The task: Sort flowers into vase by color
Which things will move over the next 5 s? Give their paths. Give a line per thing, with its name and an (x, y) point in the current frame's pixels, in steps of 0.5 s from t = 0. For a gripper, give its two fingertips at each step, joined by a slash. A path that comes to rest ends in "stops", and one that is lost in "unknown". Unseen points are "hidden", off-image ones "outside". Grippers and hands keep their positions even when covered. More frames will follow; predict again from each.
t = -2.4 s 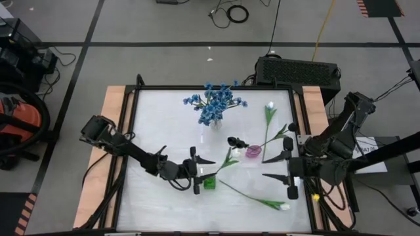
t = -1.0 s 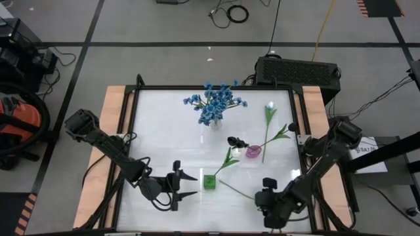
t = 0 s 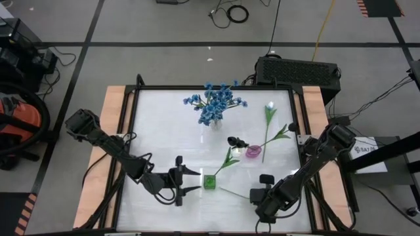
white tulip: (257, 200) (256, 203) (252, 201) (251, 202) (250, 203) (250, 203) (250, 203) (245, 197) (229, 194) (226, 185) (239, 169)
robot's left gripper: (201, 174)/(201, 187) (207, 182)/(206, 196) (220, 198)/(218, 212) (226, 194)/(223, 212) (227, 190)/(225, 205) (225, 191)/(224, 199) (225, 193)/(225, 195) (220, 192)/(219, 192) (198, 192)/(198, 192) (179, 180)/(179, 180) (188, 170)/(188, 170)
robot's right gripper: (259, 201)/(259, 200) (260, 203)/(260, 203) (254, 201)/(254, 201) (253, 202)/(253, 202) (252, 203)/(252, 202) (251, 202)/(251, 202) (251, 202)/(251, 202) (247, 198)/(247, 194) (252, 188)/(252, 180) (263, 180)/(266, 172) (226, 172)/(226, 166)

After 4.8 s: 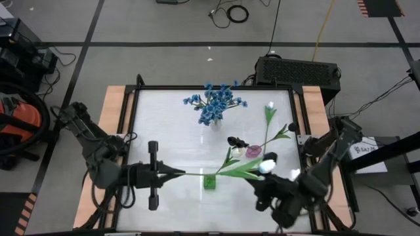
white tulip: (236, 170) (244, 167) (250, 170) (254, 177) (254, 178) (246, 175) (232, 178) (229, 173) (228, 171) (227, 172) (208, 185)
robot's left gripper: (185, 173)/(185, 173) (193, 169)/(193, 169) (197, 172)/(197, 172) (206, 175)/(206, 175) (212, 172)/(212, 173) (203, 161)/(202, 173) (198, 165)/(196, 181) (212, 166)/(211, 182) (216, 169)/(215, 178) (216, 173)/(216, 175) (199, 184)/(199, 185)
robot's right gripper: (244, 175)/(245, 170) (205, 169)/(205, 163) (233, 175)/(232, 165) (234, 184)/(234, 170) (235, 180)/(234, 177) (230, 171)/(230, 171) (213, 180)/(213, 180) (212, 176)/(212, 176) (211, 173)/(211, 173) (211, 174)/(211, 169) (224, 176)/(225, 165)

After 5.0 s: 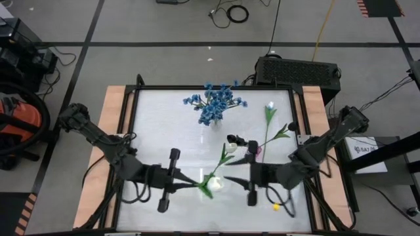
white tulip: (208, 185) (191, 166) (193, 167) (200, 166) (209, 165) (213, 165) (218, 159) (215, 155) stops
robot's left gripper: (199, 184)/(199, 185) (192, 177)/(192, 178) (193, 175)/(193, 176) (203, 177)/(203, 178) (209, 174)/(209, 175) (211, 173)/(211, 174) (213, 168)/(213, 173) (209, 165)/(211, 174) (198, 175)/(199, 185) (192, 184)/(192, 194) (194, 181)/(194, 191)
robot's right gripper: (224, 176)/(225, 165) (253, 191)/(251, 180) (251, 186)/(251, 174) (251, 186)/(251, 174) (251, 186)/(251, 174) (251, 186)/(251, 174) (251, 186)/(251, 174) (251, 186)/(251, 174) (254, 186)/(254, 175) (265, 186)/(267, 178) (264, 167)/(268, 163)

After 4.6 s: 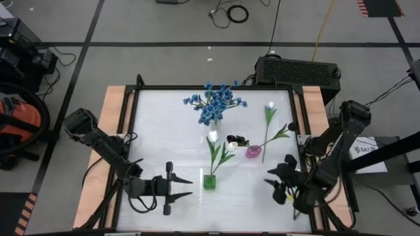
white tulip: (268, 126) (268, 126) (268, 126) (256, 125) (253, 132) (257, 143) (267, 163) (270, 180) (267, 192) (266, 198) (265, 198)
black tulip with long stem: (277, 136) (277, 136) (277, 136) (277, 136) (277, 138) (277, 140) (277, 144) (277, 152) stops
pair of black tulips: (240, 142) (240, 142) (240, 142) (240, 142) (239, 142) (238, 142) (237, 139) (237, 135) stops
robot's left gripper: (193, 184)/(192, 193) (194, 181)/(194, 191) (194, 181)/(194, 191) (194, 181)/(194, 191) (194, 181)/(194, 191) (194, 181)/(194, 191) (194, 181)/(194, 191) (195, 179)/(196, 188) stops
robot's right gripper: (265, 180)/(267, 173) (263, 164)/(267, 160) (261, 159)/(266, 155) (263, 158)/(265, 155) (271, 163)/(271, 163) (284, 171)/(284, 171) (297, 200)/(297, 200) (297, 215)/(297, 215) outside (297, 222)/(297, 221) (275, 220)/(278, 215)

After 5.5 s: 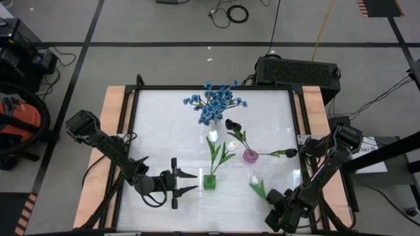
white tulip: (265, 198) (266, 198) (264, 200) (242, 203) (223, 199) (206, 194) (204, 197) (203, 197) (202, 195) (198, 196) (194, 197)
robot's left gripper: (198, 177)/(198, 186) (198, 177)/(198, 186) (198, 177)/(198, 186) (198, 179)/(198, 189) (202, 180)/(202, 192) (207, 184)/(206, 196) (215, 184)/(215, 196) (217, 190)/(216, 201) (217, 194)/(216, 195) (203, 195)/(203, 196) (205, 188)/(205, 189)
robot's right gripper: (271, 214)/(274, 209) (266, 203)/(269, 199) (268, 204)/(268, 203) (245, 205)/(245, 205) (225, 196)/(225, 195) (211, 189)/(212, 188) (209, 195)/(209, 194) (208, 194)/(208, 193) (208, 194)/(208, 190) (246, 183)/(246, 172) (273, 145)/(273, 144)

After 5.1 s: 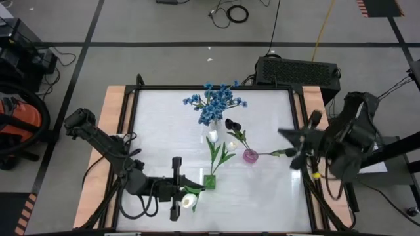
white tulip: (193, 197) (196, 194) (198, 193) (199, 192) (201, 192) (199, 196) (199, 197) (203, 187) (204, 182) (201, 181) (199, 180)
robot's left gripper: (205, 188)/(205, 188) (208, 186)/(208, 186) (210, 184)/(210, 184) (210, 185)/(210, 185) (211, 186)/(211, 186) (210, 189)/(210, 190) (208, 192)/(208, 193) (213, 184)/(213, 184) (212, 179)/(212, 180) (206, 186)/(206, 187) (207, 180)/(207, 180)
robot's right gripper: (277, 132)/(277, 132) (280, 111)/(280, 111) (281, 107)/(281, 107) (275, 112)/(275, 112) (273, 106)/(273, 106) (262, 116)/(262, 116) (260, 123)/(260, 123) (258, 134)/(258, 134) stops

